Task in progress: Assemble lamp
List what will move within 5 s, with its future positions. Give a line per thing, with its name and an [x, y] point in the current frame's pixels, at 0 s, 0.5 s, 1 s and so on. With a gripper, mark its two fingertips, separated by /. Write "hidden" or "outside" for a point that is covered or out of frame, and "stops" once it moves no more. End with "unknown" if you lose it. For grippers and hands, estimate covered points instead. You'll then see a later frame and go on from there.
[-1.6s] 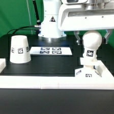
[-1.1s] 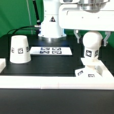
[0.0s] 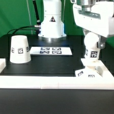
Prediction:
gripper: [90, 42]/[99, 47] [87, 42]/[102, 48] [84, 45]/[105, 46] [83, 46]/[106, 45] [87, 47]/[107, 43] [88, 48]/[102, 43] [90, 48]/[98, 43] [90, 48]/[98, 43] [87, 47]/[102, 44] [84, 46]/[103, 45] [83, 45]/[102, 47]

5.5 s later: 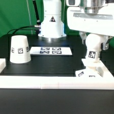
white lamp bulb: [94, 47] [94, 48] [93, 48] [93, 48] [94, 48] [94, 48] [94, 48] [93, 48] [92, 48] stops
gripper: [87, 45]/[103, 48] [89, 45]/[100, 49] [91, 45]/[100, 49] [88, 44]/[106, 48] [86, 45]/[109, 46] [85, 47]/[108, 44] [86, 48]/[105, 43] [89, 48]/[101, 43] [89, 49]/[97, 43] [90, 49]/[95, 44] [87, 48]/[98, 44]

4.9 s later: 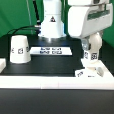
gripper: [87, 48]/[97, 44] [84, 48]/[100, 45] [82, 46]/[101, 46] [83, 46]/[101, 48] [85, 45]/[101, 49] [89, 45]/[101, 50] [88, 44]/[103, 50] [85, 46]/[106, 49] [83, 47]/[106, 46] [84, 48]/[104, 44] [88, 49]/[102, 44]

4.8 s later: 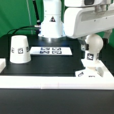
white lamp bulb: [93, 48] [92, 48] [90, 48] [89, 48] [88, 48] [89, 48] [90, 48] [91, 48] [92, 48] [92, 48] [93, 48]
white lamp base: [90, 71] [90, 71] [88, 71] [87, 71] [86, 71] [87, 71] [88, 71] [89, 70] [90, 71] stops
gripper: [87, 49]/[103, 44] [88, 50]/[99, 45] [89, 52]/[95, 46] [90, 52]/[93, 46] [90, 51]/[92, 47] [90, 51]/[93, 47] [87, 51]/[96, 47] [85, 50]/[101, 48] [82, 49]/[101, 50] [81, 48]/[100, 51] [83, 46]/[98, 51]

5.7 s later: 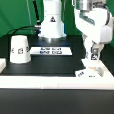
white lamp bulb: [93, 48] [95, 48] [92, 48] [91, 48] [91, 48] [91, 48] [89, 46] [88, 46] stops
white lamp base: [90, 71] [90, 70] [89, 71] [88, 71] [88, 71] [88, 71] [86, 70] stops
gripper: [87, 46]/[94, 52] [91, 45]/[93, 51] [92, 45]/[94, 51] [88, 42]/[96, 49] [81, 37]/[96, 41] [77, 36]/[93, 39] [70, 34]/[90, 34] [49, 29]/[70, 27] [42, 30]/[61, 29] [40, 31]/[59, 30] [36, 34]/[54, 34]

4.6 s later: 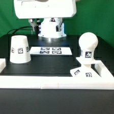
white conical lamp shade: [20, 50] [20, 50] [20, 50] [20, 50] [20, 50] [20, 50] [21, 50] [20, 50] [22, 49] [34, 37] [41, 32]
gripper: [38, 31]/[57, 31] [36, 34]/[54, 34] [33, 35]/[51, 36] [24, 35]/[41, 35] [20, 36]/[36, 36] [19, 40]/[35, 40] [23, 40]/[33, 41] [27, 40]/[28, 40] [29, 39]/[30, 39] [41, 28]/[42, 28] [48, 21]/[50, 21]

